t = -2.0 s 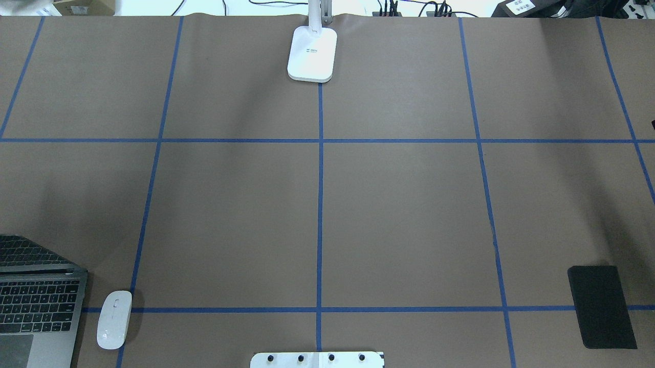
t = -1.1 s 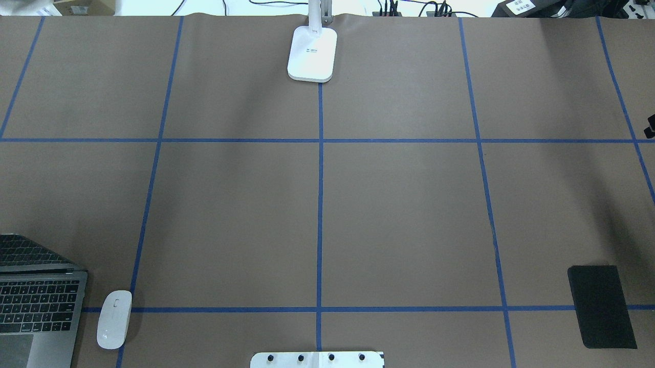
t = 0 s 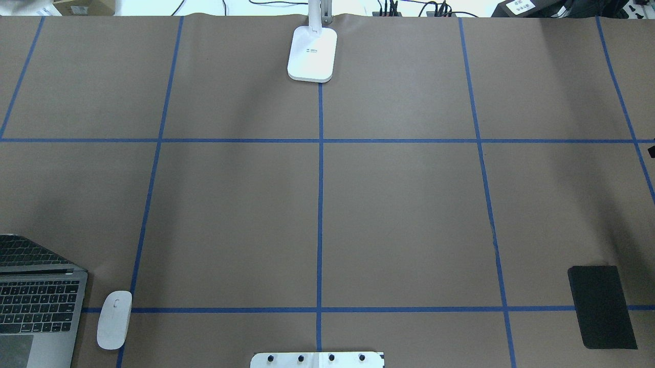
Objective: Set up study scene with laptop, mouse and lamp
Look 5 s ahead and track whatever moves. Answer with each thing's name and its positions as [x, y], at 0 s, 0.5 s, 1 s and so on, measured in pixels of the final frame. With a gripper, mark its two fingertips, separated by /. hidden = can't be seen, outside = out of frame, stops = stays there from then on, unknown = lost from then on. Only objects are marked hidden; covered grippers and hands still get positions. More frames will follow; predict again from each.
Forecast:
grey open laptop: [26, 300] [26, 300] [26, 300] [26, 300] [26, 300] [26, 300] [26, 300] [26, 300] [25, 304] [41, 291] [75, 235]
robot's left gripper: outside outside outside outside outside outside outside outside outside outside [13, 168]/[15, 166]
robot's right gripper: [653, 153]/outside outside outside outside outside outside outside outside outside outside outside

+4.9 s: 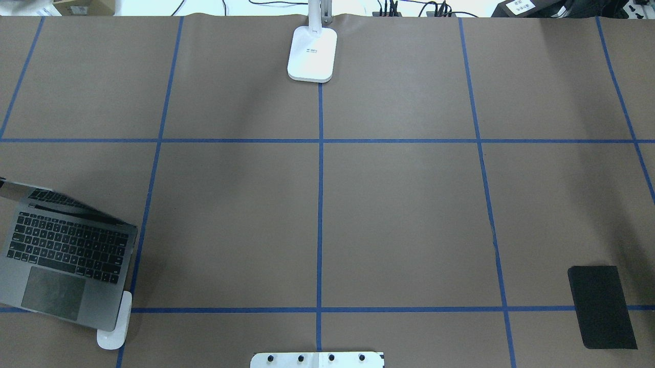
grey open laptop: [63, 254] [104, 188] [137, 138] [177, 118] [225, 108] [256, 100] [262, 97] stops
robot's left gripper: [1, 188]/[2, 185] [47, 120]/[48, 117] [90, 68]/[91, 66] [149, 52]/[150, 50] [217, 44]/[217, 42] [253, 46]/[253, 44] [258, 45]/[258, 43] [264, 54]/[264, 52] [261, 65]/[263, 41] [206, 91]/[219, 47] [130, 107]/[157, 71]

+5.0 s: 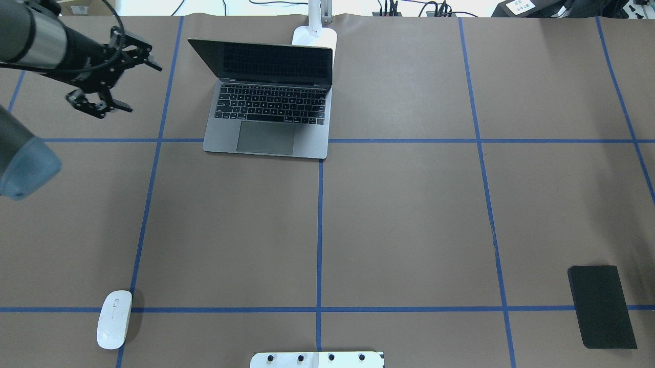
black mouse pad: [602, 307] [602, 307] [602, 307] [602, 307] [602, 307] [602, 307] [602, 307] [602, 307] [595, 305] [586, 304] [564, 266]
robot's left gripper: [131, 107]/[158, 70] [68, 116]/[104, 95] [32, 120]/[69, 106] [28, 122]/[65, 108] [26, 122]/[63, 110] [19, 124]/[56, 114] [17, 123]/[54, 113] [17, 122]/[53, 112] [16, 122]/[53, 112] [13, 120]/[50, 111] outside/[33, 108]
robot's right gripper: outside outside [648, 248]/outside [627, 262]/[652, 269] [621, 278]/[647, 284] [610, 287]/[637, 293] [598, 294]/[628, 298] [593, 292]/[624, 296] [594, 294]/[614, 296] [598, 292]/[599, 292] [580, 261]/[580, 261]

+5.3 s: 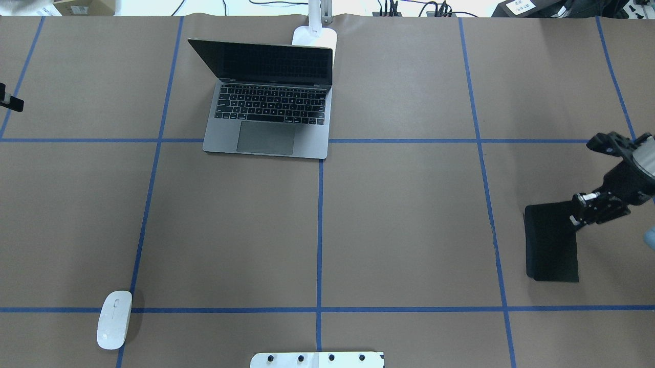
black mouse pad: [552, 242] [529, 187] [508, 140] [473, 122] [432, 118] [397, 111] [377, 104] [375, 148] stops
robot's left gripper: outside/[22, 107] outside outside outside outside outside outside outside outside outside [1, 189]/[43, 179]
robot's right gripper: [566, 231]/[567, 231] [539, 175]/[539, 175] [519, 124]/[519, 124] [486, 102]/[486, 102] [437, 99]/[438, 99] [408, 87]/[409, 87] [389, 72]/[390, 72] [382, 68]/[407, 74] [406, 89]/[451, 95] [467, 131]/[511, 130] [539, 153]/[581, 146]

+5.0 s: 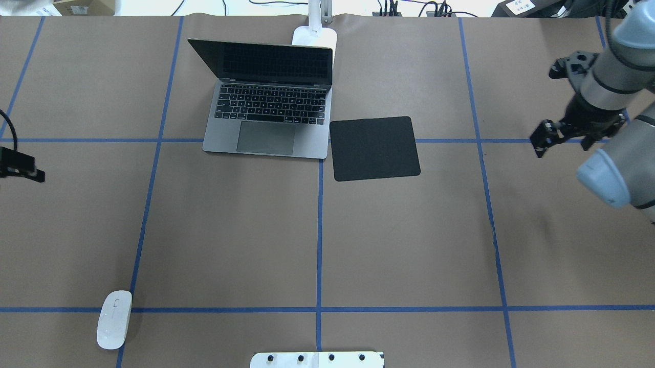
white computer mouse: [115, 319] [115, 319] [115, 319] [115, 319] [115, 319] [119, 316] [146, 292] [186, 260] [264, 206] [322, 176] [349, 161]
robot's left gripper: outside/[42, 178] [49, 236]/[92, 228] [82, 284]/[125, 281] [89, 312]/[132, 313] [94, 326]/[135, 328] [103, 328]/[131, 330] [113, 321]/[141, 323] [175, 269]/[201, 271] [257, 215]/[282, 214] [317, 185]/[342, 182] [348, 158]/[373, 154]
robot's right gripper: [537, 153]/[580, 146] [594, 173]/[634, 161] [608, 179]/[647, 166] [610, 179]/[649, 165] [611, 178]/[650, 165] [612, 178]/[652, 164] [613, 176]/[653, 163] [613, 174]/[653, 161] [612, 171]/[652, 158] [610, 165]/[650, 152] [612, 161]/[652, 148]

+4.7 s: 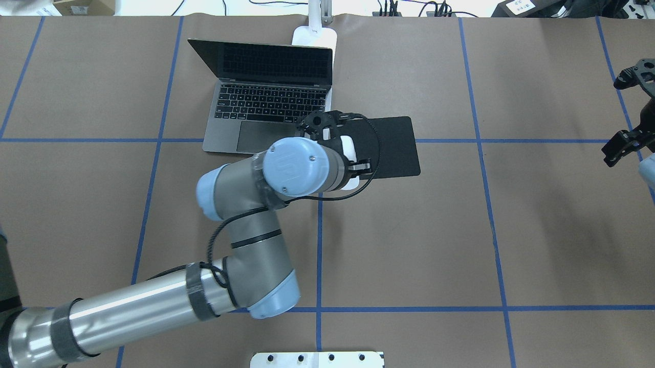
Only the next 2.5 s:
white computer mouse: [346, 164] [352, 158] [358, 153] [363, 148] stops
robot's left gripper: [335, 173]/[360, 170] [353, 151]/[377, 147] [351, 154]/[378, 149] [341, 155]/[379, 151] [257, 157]/[300, 157] [162, 138]/[205, 143]
robot's right gripper: [610, 163]/[650, 149] [614, 162]/[654, 148] [615, 160]/outside [619, 151]/outside [628, 145]/outside [641, 142]/outside

